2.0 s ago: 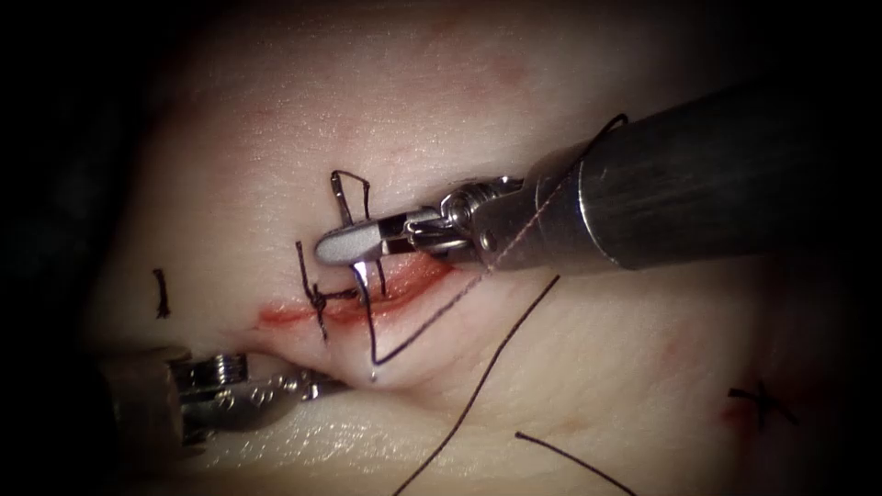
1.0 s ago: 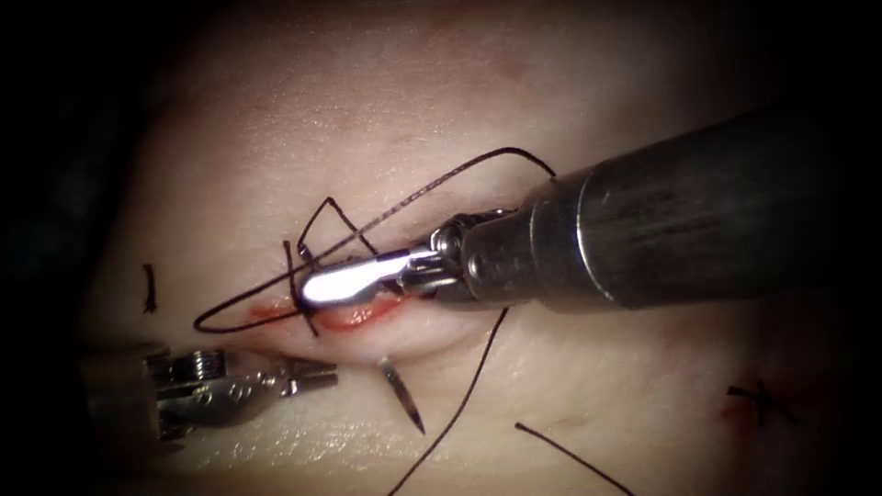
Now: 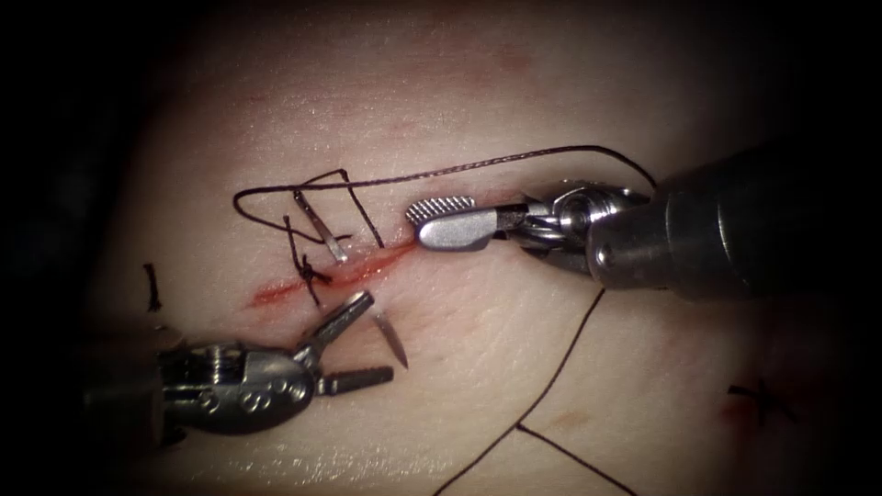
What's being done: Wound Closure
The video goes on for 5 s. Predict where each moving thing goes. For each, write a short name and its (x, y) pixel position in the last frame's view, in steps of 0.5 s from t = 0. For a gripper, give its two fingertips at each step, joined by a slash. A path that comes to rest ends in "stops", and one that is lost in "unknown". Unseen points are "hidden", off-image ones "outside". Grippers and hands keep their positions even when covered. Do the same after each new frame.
curved suture needle: (351, 280) (345, 269) (363, 318) (384, 405) (402, 482) hidden hidden hidden hidden hidden hidden
black suture thread: (462, 255) (482, 262) (505, 290) (503, 276) (494, 248) (486, 239) (479, 261) (475, 260) (465, 268) (445, 289) (425, 311)
left gripper: (369, 296)/(393, 373) (408, 291)/(416, 314) (414, 354)/(420, 381) outside outside outside outside outside outside outside outside
right gripper: (407, 214)/(419, 236) (438, 212)/(451, 238) (445, 234)/(451, 245) (449, 279)/(451, 288) (436, 307)/(434, 337) (380, 279)/(371, 356) (354, 295)/(347, 353) (353, 286)/(344, 361) (353, 281)/(342, 366) outside outside

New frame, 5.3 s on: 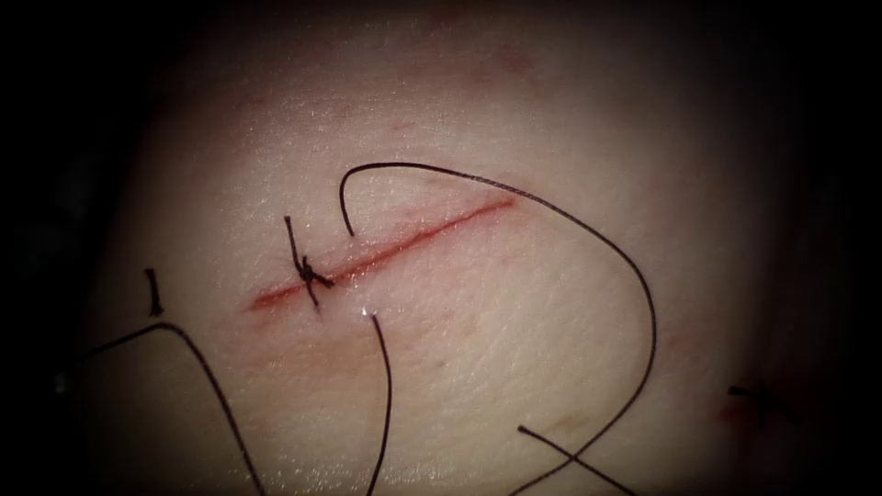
black suture thread: (413, 324) (416, 312) (419, 301) (395, 310) (351, 333) (318, 352) (323, 357) stops
right gripper: outside outside (371, 287)/(345, 372) outside outside outside (419, 440)/(400, 494) (424, 325)/(401, 408) (445, 265)/(420, 352) (454, 256)/(430, 342) (400, 303)/(382, 370)

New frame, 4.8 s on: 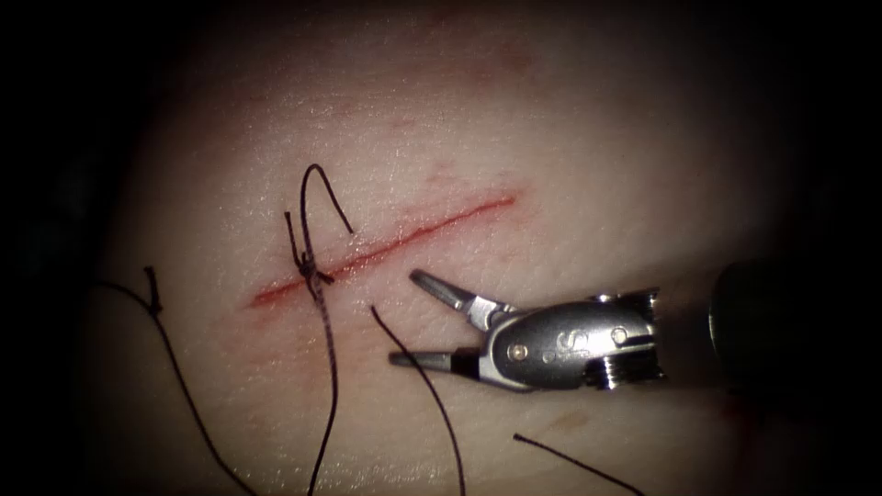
black suture thread: (331, 358) (320, 360) (307, 365) (303, 370) (318, 366) (322, 370) (324, 372) (324, 372) (324, 372) (372, 336) (493, 245)
right gripper: (412, 274)/(389, 358) (383, 347)/(372, 387) (365, 391)/(362, 404) outside (437, 448)/(423, 494) (556, 437)/(537, 494) (592, 415)/(574, 475) (505, 379)/(493, 421) (418, 343)/(411, 367) (365, 321)/(362, 335) outside

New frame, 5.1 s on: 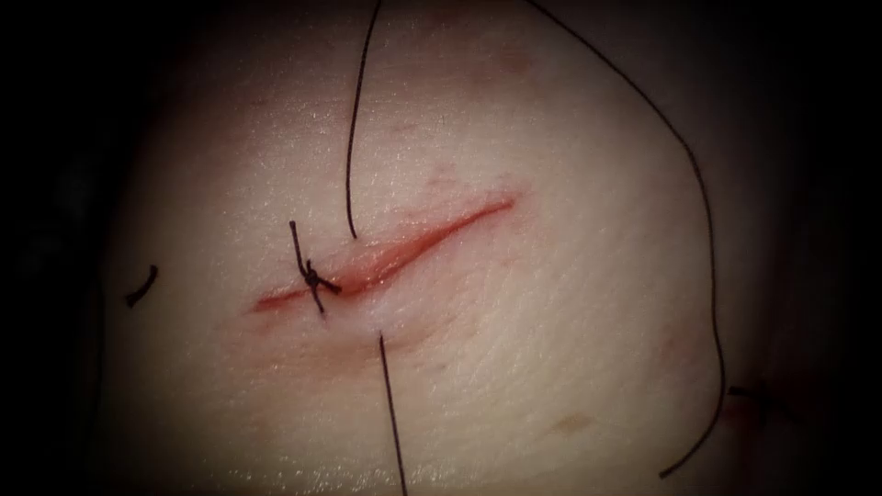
curved suture needle: hidden hidden hidden (94, 420) (105, 397) stops
black suture thread: (517, 227) (519, 227) (521, 227) (521, 227) (521, 227) (521, 227) (471, 223) (448, 200) stops
left gripper: outside outside outside (76, 411)/(90, 433) (99, 384)/(117, 406) (103, 386)/(120, 408) (110, 386)/(127, 407) (113, 389)/(130, 411) (109, 389)/(124, 409) stops
right gripper: outside outside (487, 422)/(478, 478) (430, 304)/(419, 390) (376, 281)/(365, 362) (369, 324)/(367, 338) outside outside (482, 463)/(475, 494) (413, 306)/(404, 394) (388, 353)/(382, 404)

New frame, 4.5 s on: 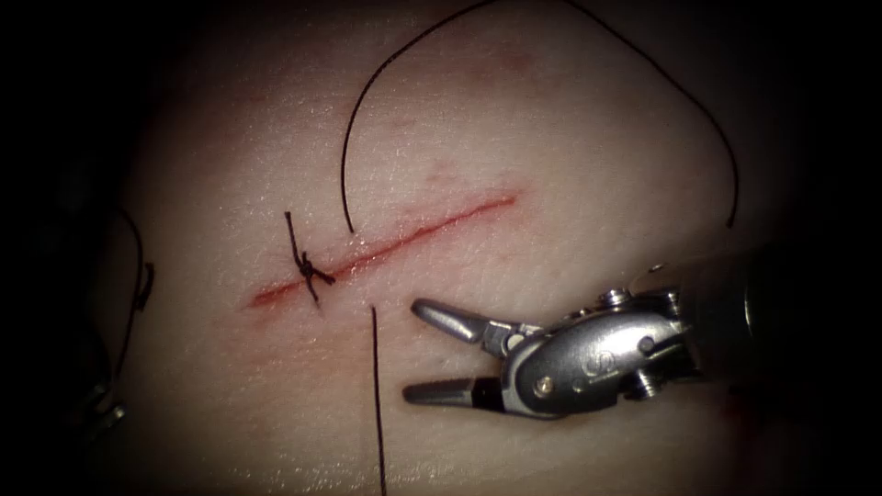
curved suture needle: (108, 395) (107, 398) (106, 401) (109, 402) (108, 405) (105, 407) (105, 410) stops
black suture thread: (448, 200) (448, 202) (448, 204) (363, 257) (366, 261) (367, 262) (367, 262) (368, 264) (368, 270) (367, 288) (369, 294)
left gripper: (106, 390)/(123, 411) (105, 393)/(121, 414) (103, 397)/(119, 417) (107, 399)/(123, 421) (105, 403)/(120, 425) (99, 403)/(115, 425) (97, 405)/(112, 427) (94, 409)/(109, 431) (101, 412)/(116, 434) stops
right gripper: (413, 306)/(404, 394) (388, 353)/(382, 404) (362, 401)/(361, 415) outside outside (456, 338)/(452, 428) (378, 285)/(376, 370) (366, 326)/(365, 363) outside outside (507, 492)/(503, 494)

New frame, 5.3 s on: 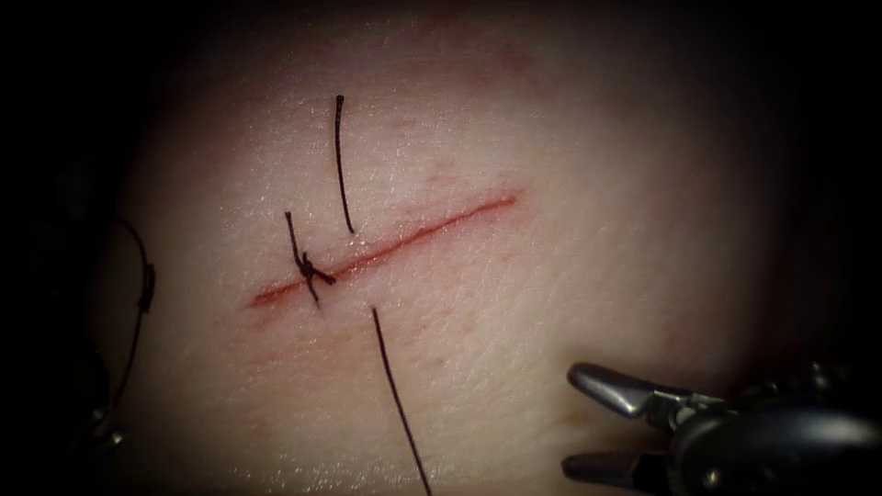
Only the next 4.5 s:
curved suture needle: (108, 416) (108, 419) (106, 422) (102, 426) (100, 387) (98, 272) (177, 127) (258, 64) (261, 58) (264, 52)
left gripper: (105, 415)/(120, 437) (103, 419)/(119, 441) (103, 424)/(120, 446) (96, 428)/(114, 451) (99, 378)/(116, 403) (107, 255)/(122, 282) (189, 103)/(214, 152) (274, 61)/(309, 132) (313, 199)/(344, 277) (352, 337)/(379, 422)
right gripper: (569, 372)/(562, 467) (449, 180)/(413, 262) (332, 135)/(291, 189) (306, 186)/(300, 197) (321, 156)/(300, 207) (372, 132)/(336, 216) (486, 186)/(442, 274) (562, 242)/(514, 334) (569, 251)/(527, 348) (576, 260)/(539, 362)

